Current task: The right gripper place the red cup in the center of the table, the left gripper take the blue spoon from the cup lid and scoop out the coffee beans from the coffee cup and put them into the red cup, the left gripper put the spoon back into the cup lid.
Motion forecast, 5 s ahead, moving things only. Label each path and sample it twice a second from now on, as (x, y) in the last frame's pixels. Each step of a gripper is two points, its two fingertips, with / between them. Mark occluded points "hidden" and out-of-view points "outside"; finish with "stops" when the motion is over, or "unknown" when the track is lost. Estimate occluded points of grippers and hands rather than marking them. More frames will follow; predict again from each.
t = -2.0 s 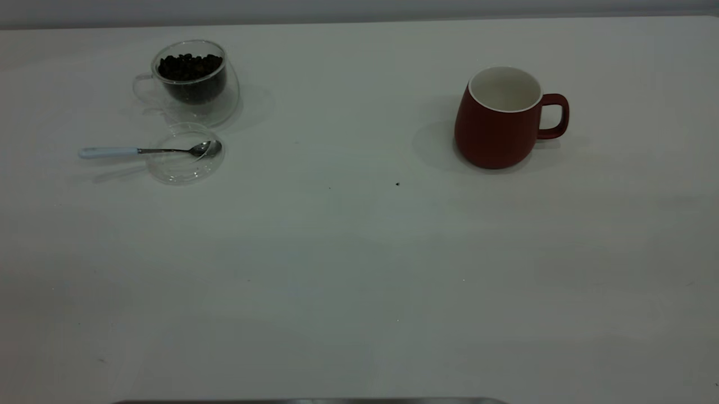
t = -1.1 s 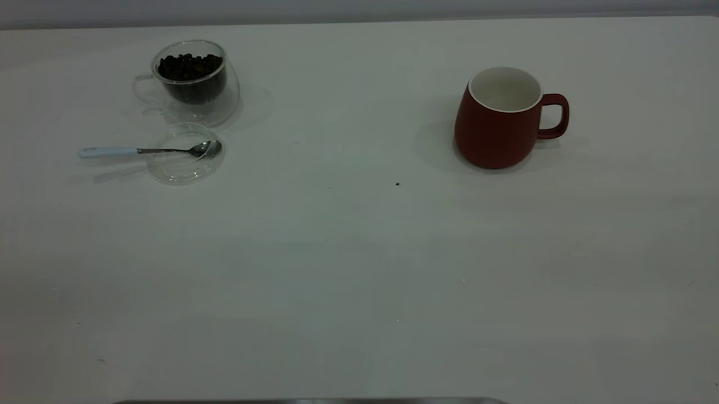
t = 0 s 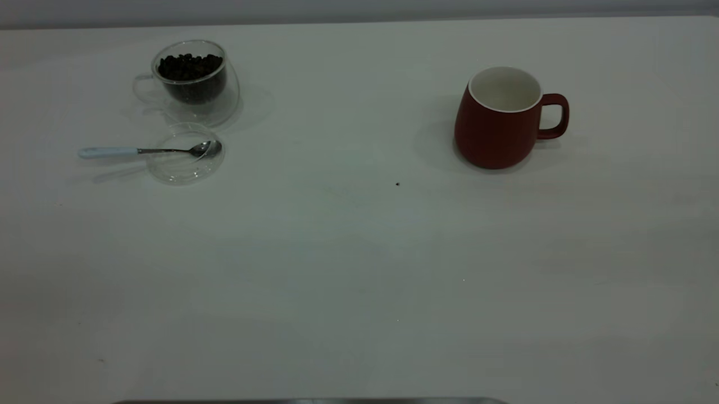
red cup: (507, 118) (507, 118) (507, 118) (507, 118) (507, 118) (507, 118) (458, 125) (395, 131) (366, 135) stops
robot's right gripper: outside outside outside (714, 135)/outside (635, 134)/(647, 97) (567, 120)/(572, 81) (506, 134)/(509, 95) (418, 130)/(428, 92) (389, 126)/(403, 90) outside outside

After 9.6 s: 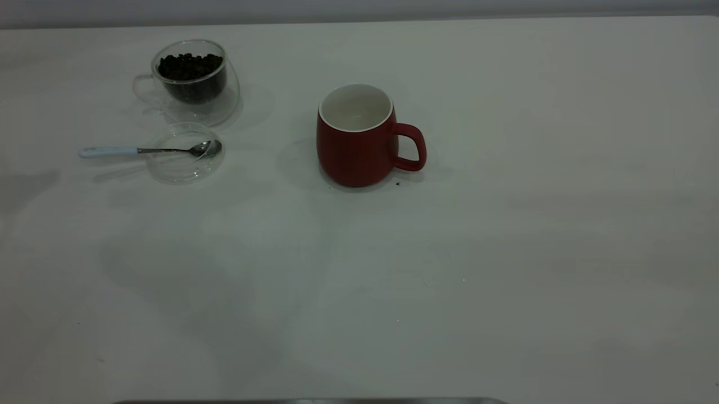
blue-handled spoon: (151, 150) (151, 150) (151, 150) (151, 150) (151, 150) (151, 150) (153, 147) (155, 144) (151, 137) (126, 92) (106, 18)
clear glass cup lid: (185, 155) (185, 155) (185, 155) (185, 155) (185, 155) (185, 155) (187, 155) (195, 156) (209, 159) stops
robot's left gripper: outside outside (4, 153)/(19, 120) (57, 175)/(71, 145) (90, 173)/(100, 141) (97, 164)/(104, 136) (100, 156)/(103, 140) (102, 149)/(103, 142) (101, 153)/(102, 145) (63, 89)/(64, 82) (35, 14)/(35, 9)

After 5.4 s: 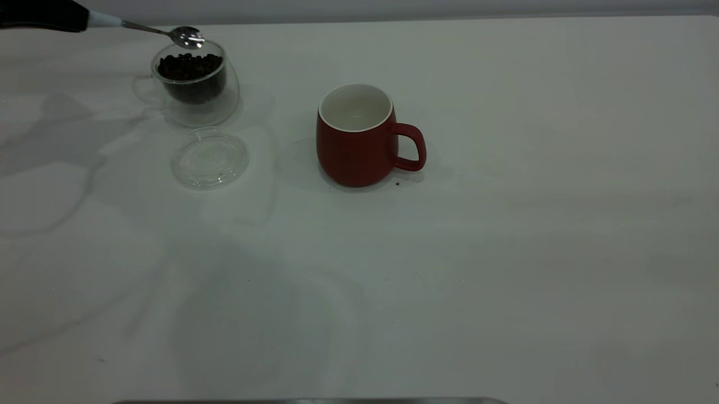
blue-handled spoon: (134, 27) (142, 47) (149, 61) (150, 64) (134, 44) (122, 38) (134, 30) (176, 35) (238, 49) (277, 57) (286, 59)
robot's left gripper: (78, 20)/(82, 19) (94, 40)/(98, 39) (104, 64)/(108, 60) (105, 65)/(109, 57) (82, 43)/(84, 34) (69, 40)/(70, 31) (71, 33)/(71, 23) (125, 37)/(125, 27) (188, 46)/(190, 36) (221, 51)/(223, 43) (230, 56)/(232, 50)

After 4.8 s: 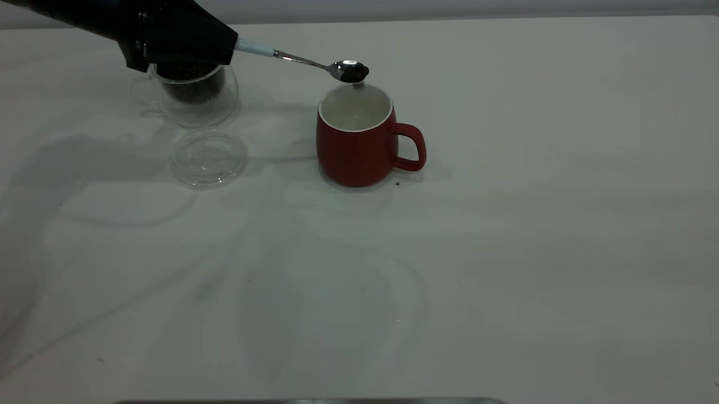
blue-handled spoon: (286, 57) (286, 61) (242, 50) (166, 47) (124, 92) (145, 130) (174, 140) (180, 144) (186, 149) stops
robot's left gripper: (230, 53)/(232, 45) (230, 56)/(231, 54) (208, 45)/(209, 39) (82, 55)/(84, 48) (56, 76)/(57, 68) (86, 135)/(88, 126) (128, 142)/(131, 135) (137, 143)/(141, 134) (122, 159)/(139, 131) (12, 89)/(42, 68) outside

